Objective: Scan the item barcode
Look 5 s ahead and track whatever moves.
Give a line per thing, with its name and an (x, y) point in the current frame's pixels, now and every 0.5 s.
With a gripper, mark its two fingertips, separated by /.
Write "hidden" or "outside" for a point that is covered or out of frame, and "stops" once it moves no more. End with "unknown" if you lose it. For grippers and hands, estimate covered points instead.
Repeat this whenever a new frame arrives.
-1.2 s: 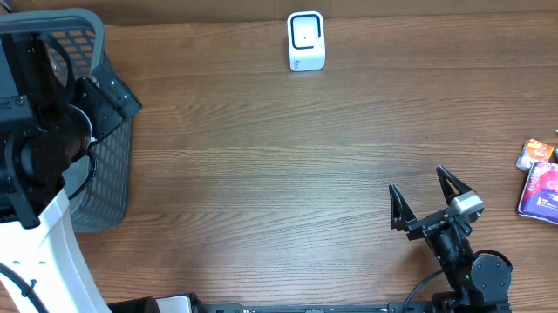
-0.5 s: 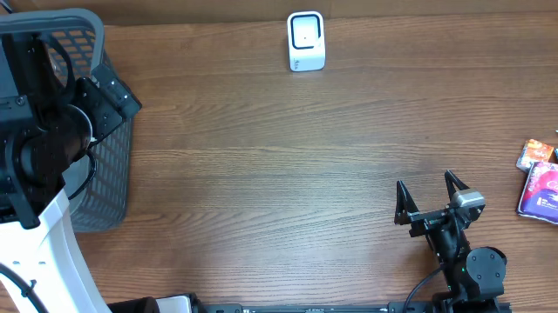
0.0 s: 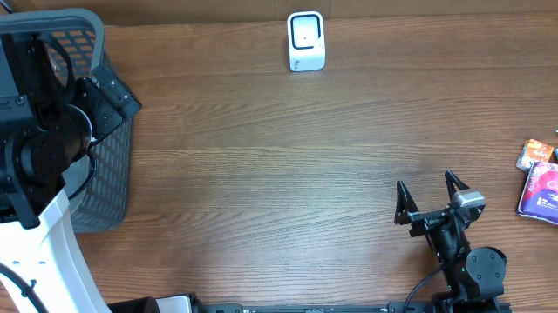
robot's left gripper: (74, 134)/(122, 91) (77, 133)/(129, 95) (110, 165)/(165, 147) (146, 193)/(196, 188) (166, 183)/(211, 184) stops

